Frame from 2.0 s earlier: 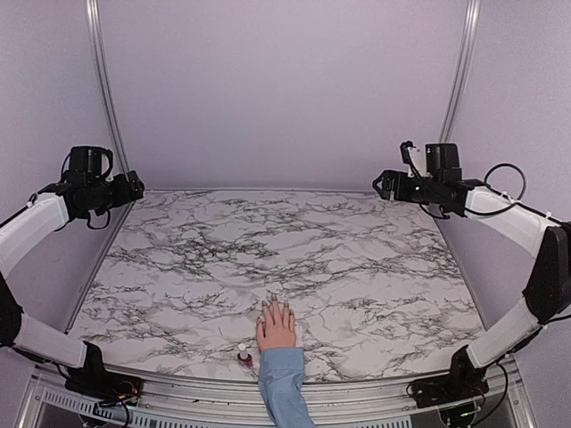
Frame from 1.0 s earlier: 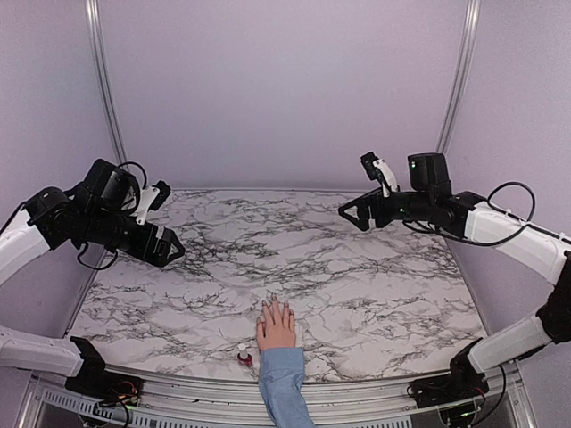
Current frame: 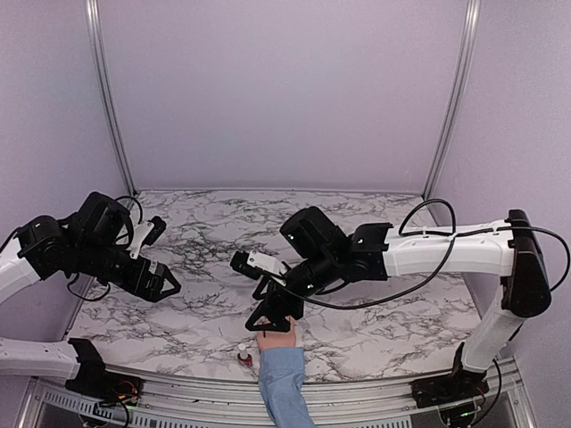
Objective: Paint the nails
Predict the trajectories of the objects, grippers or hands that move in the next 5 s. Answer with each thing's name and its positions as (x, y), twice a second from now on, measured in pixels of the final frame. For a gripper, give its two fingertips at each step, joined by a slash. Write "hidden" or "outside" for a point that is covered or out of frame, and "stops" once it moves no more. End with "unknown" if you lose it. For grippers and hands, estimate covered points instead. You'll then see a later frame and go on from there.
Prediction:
red nail polish bottle with white cap: (244, 356) (244, 356) (244, 356) (244, 356) (244, 356) (251, 341) (265, 317) (299, 272) (307, 280) stops
robot's left gripper: (151, 277)/(179, 289) (193, 316)/(213, 349) (228, 330)/(240, 366) (240, 338)/(246, 361) (241, 344)/(243, 355) (243, 349)/(244, 355) (259, 309)/(261, 314) (293, 260)/(295, 265) (301, 268)/(303, 272) (301, 268)/(304, 272) (293, 256)/(304, 273)
robot's right gripper: (248, 327)/(256, 298) (271, 345)/(277, 317) (290, 331)/(299, 305) (297, 326)/(306, 301) (299, 326)/(308, 301) (299, 324)/(310, 299) (310, 299)/(326, 270) (310, 299)/(324, 265) (302, 297)/(308, 272) (300, 294)/(302, 285) (301, 294)/(302, 286)

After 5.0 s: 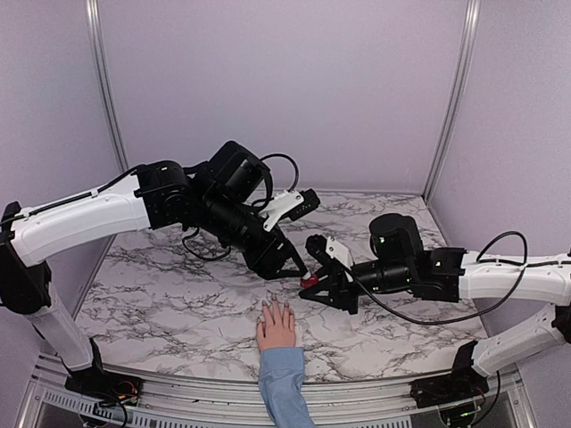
red nail polish bottle with white cap: (307, 278) (315, 254) (324, 234) (333, 214) (331, 215) (329, 212) (326, 203) (320, 190) (315, 185) (315, 184) (310, 189)
robot's left gripper: (291, 253)/(304, 271) (269, 189)/(295, 216) (308, 176)/(322, 200) (324, 190)/(327, 208) (329, 189)/(330, 197) (333, 196)/(334, 200) (331, 186)/(333, 190) (323, 174)/(326, 176) (317, 171)/(321, 173) (311, 176)/(334, 186) (295, 176)/(315, 186)
robot's right gripper: (301, 294)/(303, 286) (316, 251)/(317, 244) (323, 239)/(322, 233) (322, 242)/(319, 236) (319, 245)/(316, 239) (317, 242)/(314, 235) (313, 228)/(312, 222) (307, 211)/(309, 206) (304, 205)/(308, 201) (304, 204)/(308, 200) (297, 209)/(299, 204)

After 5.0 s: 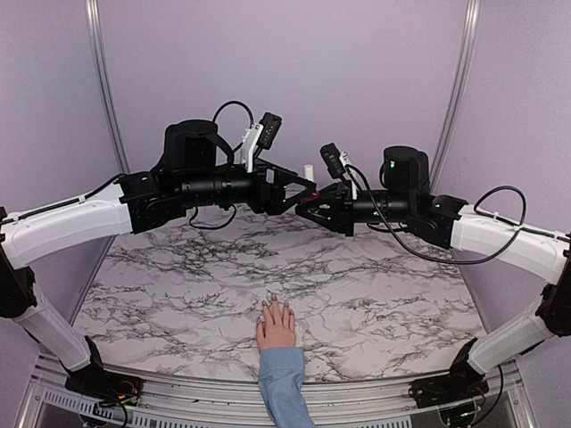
red nail polish bottle with white cap: (310, 189) (310, 197) (315, 202) (315, 211) (314, 210) (312, 208) (309, 201) (305, 193) (303, 185) (306, 181) (310, 182)
robot's left gripper: (295, 177)/(314, 187) (303, 187)/(313, 202) (313, 180)/(311, 196) (320, 182)/(319, 192) (323, 190)/(322, 195) (323, 189)/(323, 191) (313, 183)/(315, 185) (310, 176)/(312, 178) (303, 167)/(307, 168) (304, 165)/(308, 165) (277, 160)/(297, 166)
robot's right gripper: (297, 210)/(299, 205) (298, 219)/(298, 214) (304, 226)/(302, 221) (304, 238)/(300, 232) (302, 237)/(299, 231) (300, 232)/(298, 227) (298, 223)/(298, 219) (296, 213)/(299, 209) (294, 202)/(299, 199) (298, 199)/(303, 194) (309, 192)/(313, 189)

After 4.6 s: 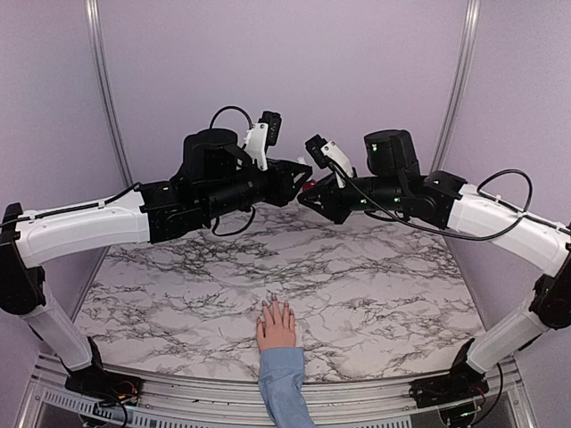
red nail polish bottle with white cap: (308, 181) (311, 183) (310, 186) (303, 189) (302, 188) (301, 189) (300, 192) (299, 192) (294, 183) (295, 182) (298, 186)
robot's left gripper: (299, 168)/(310, 170) (277, 157)/(291, 166) (293, 166)/(295, 179) (310, 180)/(310, 187) (310, 180)/(310, 186) (309, 180)/(309, 184) (307, 181)/(308, 184) (306, 175)/(307, 177) (299, 167)/(301, 168) (296, 169)/(300, 170) (281, 172)/(298, 174)
robot's right gripper: (301, 198)/(306, 193) (304, 196)/(307, 192) (298, 213)/(297, 209) (292, 216)/(289, 212) (292, 217)/(289, 213) (292, 219)/(289, 214) (291, 225)/(287, 221) (291, 216)/(289, 212) (286, 202)/(288, 199) (288, 201)/(292, 197) (291, 204)/(295, 201)

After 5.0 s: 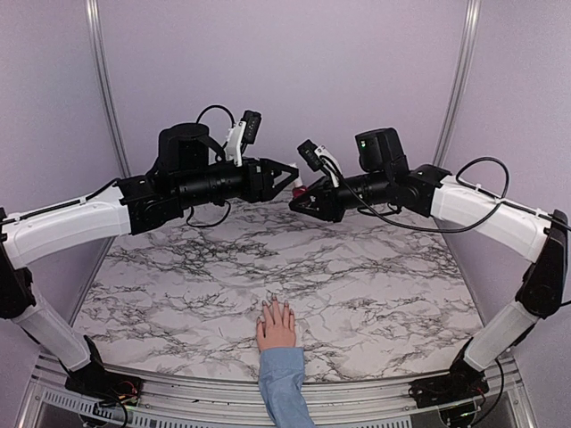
red nail polish bottle with white cap: (299, 186) (300, 191) (300, 196) (300, 194) (296, 189) (293, 186) (291, 187) (296, 182) (297, 179) (293, 197) (291, 202)
robot's left gripper: (280, 170)/(297, 173) (290, 174)/(296, 183) (300, 176)/(300, 184) (301, 174)/(301, 176) (296, 171)/(298, 172) (290, 167)/(294, 168) (287, 171)/(292, 171) (267, 165)/(284, 166) (267, 169)/(278, 179) (290, 166)/(288, 178) (298, 179)/(296, 185)
robot's right gripper: (291, 206)/(294, 202) (291, 215)/(290, 211) (291, 222)/(289, 218) (290, 221)/(288, 217) (288, 212)/(289, 208) (286, 204)/(289, 200) (285, 205)/(290, 200) (288, 200)/(292, 197) (286, 202)/(286, 198) (282, 224)/(279, 219) (283, 231)/(279, 226)

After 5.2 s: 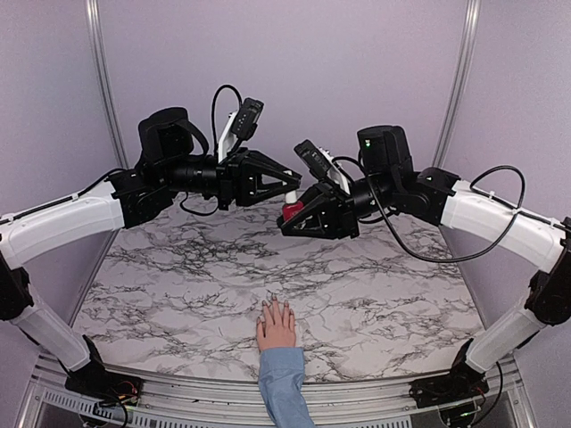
red nail polish bottle with white cap: (292, 202) (296, 194) (296, 184) (302, 180) (298, 184) (302, 184) (302, 187) (301, 191) (300, 191) (301, 182) (302, 179)
robot's left gripper: (298, 180)/(297, 183) (299, 171)/(300, 174) (298, 164)/(300, 166) (301, 162)/(306, 162) (296, 167)/(302, 168) (266, 158)/(282, 159) (281, 161)/(283, 168) (299, 175)/(299, 184) (302, 177)/(302, 180) (302, 168)/(304, 171) (302, 166)/(307, 169)
robot's right gripper: (283, 230)/(280, 225) (288, 219)/(286, 215) (288, 206)/(289, 201) (294, 198)/(298, 193) (291, 201)/(296, 197) (294, 201)/(298, 197) (292, 207)/(291, 201) (289, 216)/(287, 210) (289, 217)/(286, 211) (288, 203)/(288, 198) (291, 197)/(294, 192)

